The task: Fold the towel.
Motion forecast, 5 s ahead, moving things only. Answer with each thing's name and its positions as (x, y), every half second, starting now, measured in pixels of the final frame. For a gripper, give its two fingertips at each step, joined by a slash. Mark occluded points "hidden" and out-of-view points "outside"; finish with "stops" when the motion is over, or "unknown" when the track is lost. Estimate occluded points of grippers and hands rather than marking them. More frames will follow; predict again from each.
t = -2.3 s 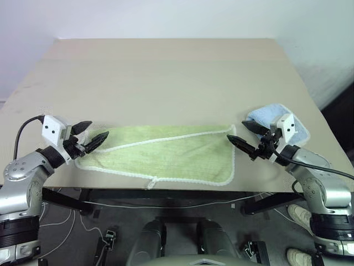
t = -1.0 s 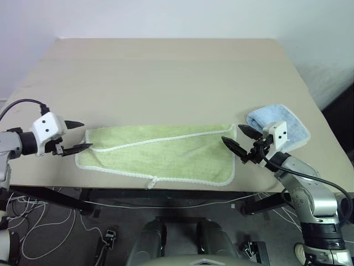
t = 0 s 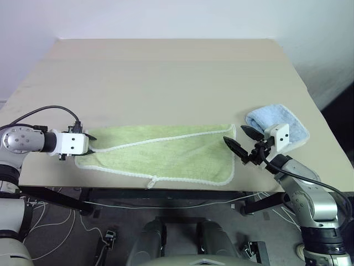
green towel with white trim: (160, 152) (159, 152) (159, 152) (159, 152) (161, 140) (163, 124) (163, 97) (163, 120) (165, 139) (165, 135) (165, 133)
left gripper: (97, 139)/(96, 152) (87, 139)/(88, 144) (88, 138)/(91, 142) (93, 137)/(97, 140) (90, 118)/(92, 120) (84, 93)/(84, 95) (74, 86)/(74, 88) (73, 132)/(73, 134) (77, 151)/(78, 153) (86, 134)/(87, 136) (82, 123)/(88, 126)
right gripper: (241, 126)/(223, 136) (238, 124)/(221, 138) (239, 113)/(227, 134) (228, 116)/(225, 134) (232, 103)/(231, 114) (240, 84)/(240, 89) (254, 78)/(254, 81) (259, 128)/(259, 131) (253, 138)/(252, 142) (240, 118)/(240, 122) (239, 115)/(235, 120)

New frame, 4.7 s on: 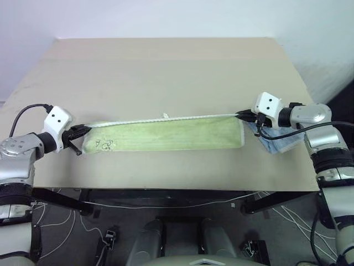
green towel with white trim: (164, 133) (165, 133) (165, 134) (165, 134) (165, 134) (165, 134) (166, 134) (190, 134) (178, 135) (168, 134) (168, 135)
left gripper: (91, 127)/(91, 129) (76, 121)/(86, 125) (62, 114)/(81, 121) (61, 105)/(86, 115) (112, 125)/(127, 141) (122, 131)/(136, 149) (129, 131)/(142, 149) (133, 134)/(145, 150) (137, 133)/(150, 150) (140, 133)/(153, 149) (140, 134)/(153, 150)
right gripper: (236, 113)/(235, 116) (241, 116)/(235, 123) (247, 119)/(234, 130) (243, 135)/(230, 140) (222, 140)/(230, 151) (222, 130)/(228, 147) (234, 137)/(235, 142) (261, 131)/(261, 135) (229, 124)/(228, 127) (190, 139)/(189, 141) (186, 141)/(183, 144)

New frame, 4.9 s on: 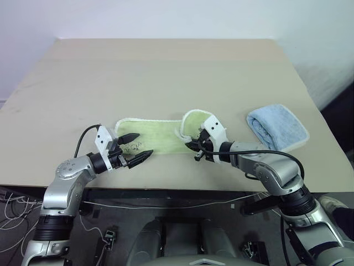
green towel with white trim: (168, 135) (168, 135) (166, 135) (165, 136) (165, 136) (165, 136) (167, 135) (148, 133) (157, 131) (165, 133) (164, 135)
left gripper: (140, 134)/(153, 150) (140, 135)/(154, 151) (133, 136)/(147, 148) (121, 141)/(135, 146) (120, 141)/(122, 146) (121, 135)/(121, 142) (119, 136)/(119, 141) (94, 127)/(94, 130) (141, 123)/(142, 125) (176, 132)/(180, 135) (171, 126)/(183, 133)
right gripper: (186, 142)/(185, 145) (184, 134)/(176, 144) (201, 117)/(192, 126) (187, 125)/(185, 128) (192, 109)/(189, 114) (197, 111)/(194, 115) (199, 119)/(197, 123) (204, 122)/(201, 126) (211, 118)/(208, 122) (217, 116)/(214, 120) (216, 116)/(214, 118)

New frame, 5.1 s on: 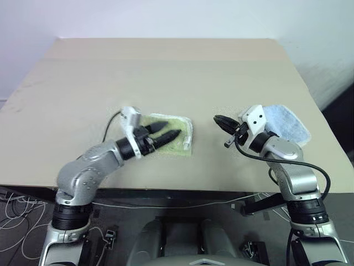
green towel with white trim: (164, 135) (164, 135) (164, 136) (164, 136) (164, 136) (169, 132) (181, 122) (194, 112) (206, 107) (168, 110) (170, 135)
left gripper: (168, 122)/(181, 130) (154, 122)/(155, 124) (156, 135)/(157, 137) (133, 126)/(134, 128) (126, 131)/(127, 132) (128, 131)/(129, 133) (130, 132)/(131, 133) (132, 132)/(133, 134) (141, 127)/(142, 129) (102, 108)/(103, 109) (118, 114)/(119, 116)
right gripper: (215, 115)/(213, 117) (183, 114)/(181, 116) (174, 137)/(173, 139) (189, 129)/(188, 133) (182, 133)/(184, 135) (180, 131)/(182, 133) (191, 119)/(193, 122) (203, 108)/(205, 110) (202, 104)/(203, 106) (174, 105)/(175, 107) (173, 131)/(174, 133)

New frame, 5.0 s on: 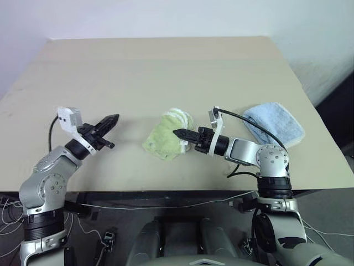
green towel with white trim: (170, 135) (172, 136) (179, 141) (180, 141) (182, 141) (183, 141) (188, 141) (190, 142) (170, 132) (116, 106) (43, 89)
left gripper: (118, 114)/(119, 116) (119, 122)/(119, 124) (125, 124)/(126, 126) (150, 130)/(149, 132) (160, 142)/(158, 144) (159, 139)/(156, 142) (161, 137)/(159, 139) (176, 144)/(172, 145) (158, 136)/(156, 138) (104, 107)/(103, 109) (37, 87)/(38, 90)
right gripper: (173, 131)/(174, 133) (176, 118)/(179, 122) (196, 106)/(198, 109) (200, 123)/(202, 125) (201, 124)/(203, 126) (202, 125)/(204, 127) (200, 127)/(202, 129) (201, 127)/(203, 129) (203, 125)/(205, 127) (210, 120)/(213, 122) (213, 116)/(215, 119)

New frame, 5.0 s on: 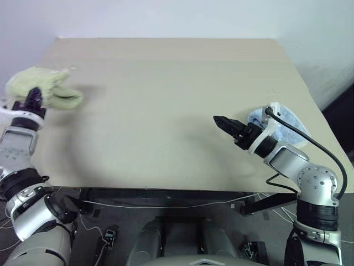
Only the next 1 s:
green towel with white trim: (43, 89) (41, 123) (41, 123)
left gripper: (37, 87)/(38, 90) (40, 131)/(41, 135) (43, 134)/(45, 144)
right gripper: (213, 116)/(215, 119) (208, 119)/(210, 121) (201, 120)/(204, 121)

